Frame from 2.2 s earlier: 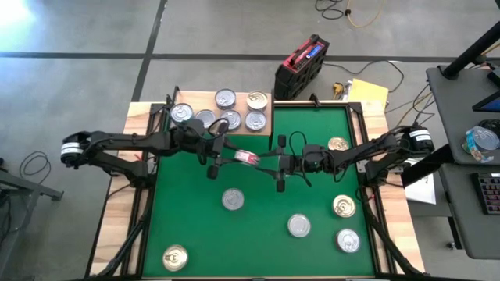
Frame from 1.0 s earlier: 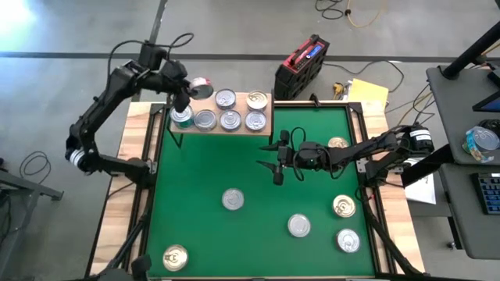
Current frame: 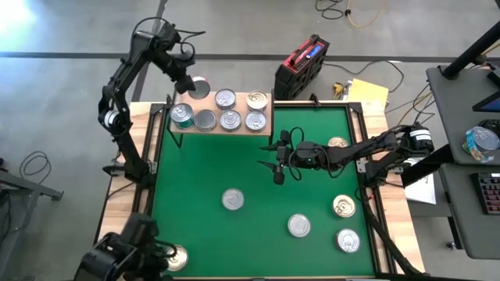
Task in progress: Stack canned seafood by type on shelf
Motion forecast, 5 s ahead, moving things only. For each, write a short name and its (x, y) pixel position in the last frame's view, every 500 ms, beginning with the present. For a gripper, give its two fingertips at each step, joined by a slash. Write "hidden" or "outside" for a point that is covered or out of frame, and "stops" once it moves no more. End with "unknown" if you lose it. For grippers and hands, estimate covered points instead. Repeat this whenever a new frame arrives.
red and white labeled can: (198, 87) (198, 94) (199, 96) stops
robot's left gripper: (192, 86)/(194, 90) (193, 92)/(195, 95) (193, 94)/(195, 97) (193, 95)/(195, 98) (193, 94)/(195, 98) (193, 94)/(195, 98) (193, 93)/(196, 98) (194, 94)/(196, 97) (195, 96)/(196, 99) (194, 97)/(196, 100) (190, 96)/(194, 101)

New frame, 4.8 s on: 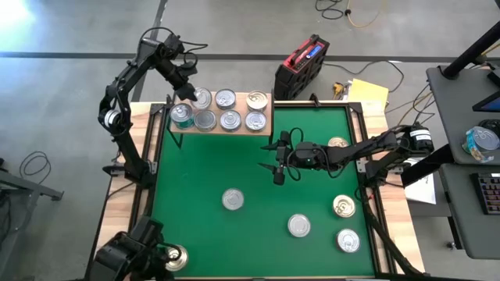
robot's left gripper: (193, 96)/(196, 101) (187, 95)/(191, 101) (193, 82)/(196, 88) (217, 90)/(217, 91) (222, 130)/(222, 130) (224, 157)/(224, 157) (231, 178)/(231, 178) (241, 185)/(241, 185) (247, 192)/(247, 192) (238, 186)/(238, 186) (226, 184)/(226, 184)
robot's right gripper: (258, 163)/(260, 149) (258, 163)/(260, 149) (258, 163)/(260, 149) (258, 162)/(260, 150) (258, 162)/(260, 151) (259, 169)/(261, 160) (266, 189)/(266, 185) (286, 212)/(286, 212) (305, 214)/(305, 214) (318, 211)/(318, 211) (311, 221)/(311, 220)

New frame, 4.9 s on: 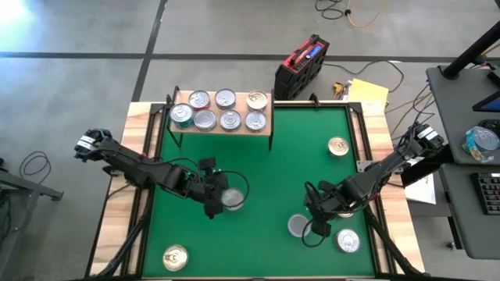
silver can with pale blue label: (298, 226) (298, 226) (298, 225) (293, 215) (287, 199) (287, 199) (287, 199) (286, 200) (284, 201) stops
robot's left gripper: (226, 184)/(226, 184) (215, 177)/(215, 177) (205, 168)/(205, 168) (202, 173)/(202, 173) (205, 183)/(205, 183) (228, 199)/(228, 199) (249, 201)/(249, 201) (268, 211)/(268, 211) (278, 205)/(278, 205) (277, 203)/(277, 203) (276, 200)/(276, 200)
robot's right gripper: (314, 215)/(314, 214) (306, 224)/(306, 224) (299, 222)/(299, 222) (291, 209)/(291, 209) (285, 194)/(285, 194) (294, 184)/(294, 184) (297, 188)/(297, 188) (294, 195)/(294, 195) (296, 193)/(296, 193) (295, 194)/(295, 194) (293, 195)/(293, 195)

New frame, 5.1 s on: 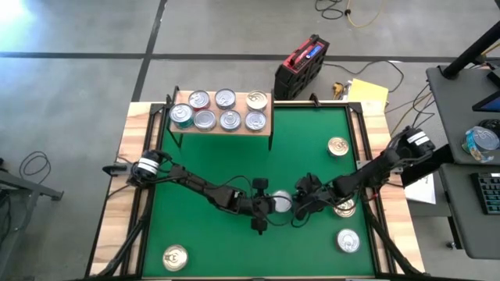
silver can with pale blue label: (281, 201) (278, 202) (276, 203) (276, 204) (275, 206) stops
robot's left gripper: (275, 201)/(275, 201) (270, 203)/(270, 203) (267, 205)/(267, 205) (266, 206)/(266, 206) (266, 208)/(266, 208) (265, 207)/(265, 207) (265, 207)/(265, 207) (266, 204)/(266, 204) (267, 207)/(267, 207) (263, 210)/(263, 210) (262, 210)/(262, 210)
robot's right gripper: (291, 198)/(291, 198) (294, 201)/(294, 201) (290, 201)/(292, 198) (287, 203)/(292, 195) (283, 206)/(288, 198) (278, 210)/(282, 202) stops

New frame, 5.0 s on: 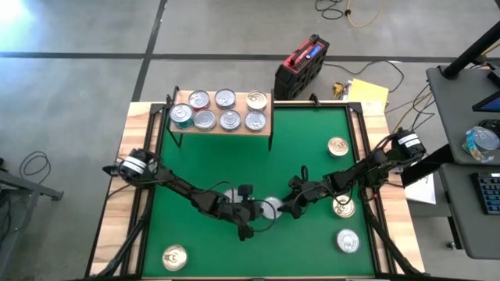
silver can with pale blue label: (272, 208) (271, 207) (271, 206) (270, 206) (272, 203) (270, 195) (259, 189) (247, 183) (236, 179) (231, 178) (229, 178)
robot's left gripper: (262, 210)/(262, 210) (261, 211)/(261, 211) (261, 210)/(261, 210) (263, 212)/(263, 212) (262, 213)/(262, 213) (244, 198)/(244, 198) (221, 160)/(221, 160) (226, 163)/(227, 173) (223, 177)/(223, 189) (227, 178)/(227, 187) (226, 178)/(227, 183)
robot's right gripper: (278, 210)/(282, 201) (277, 210)/(282, 201) (274, 209)/(278, 201) (275, 205)/(276, 201) (279, 206)/(280, 202) (276, 184)/(277, 180) (263, 165)/(264, 162) (250, 174)/(250, 173) (242, 173)/(242, 173) (237, 175)/(237, 174) (236, 173)/(236, 172)

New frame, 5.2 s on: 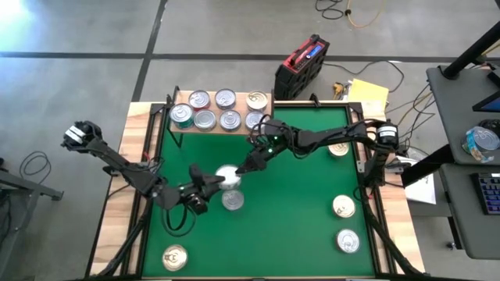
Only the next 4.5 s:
silver can with pale blue label: (228, 177) (222, 187) (214, 193) (215, 192) (216, 191) (215, 189) (217, 170) (219, 147) (220, 127) (212, 122)
robot's left gripper: (225, 179)/(225, 184) (216, 188)/(217, 194) (208, 193)/(209, 200) (209, 193)/(211, 199) (209, 191)/(211, 197) (210, 187)/(212, 196) (207, 167)/(212, 178) (194, 148)/(203, 157) (190, 151)/(199, 161) (186, 151)/(195, 162)
robot's right gripper: (236, 173)/(236, 171) (242, 174)/(239, 164) (243, 193)/(239, 177) (233, 196)/(228, 177) (228, 197)/(223, 182) (225, 195)/(223, 187) (230, 179)/(229, 172) (230, 150)/(229, 144) (226, 136)/(225, 130) (218, 128)/(217, 123)

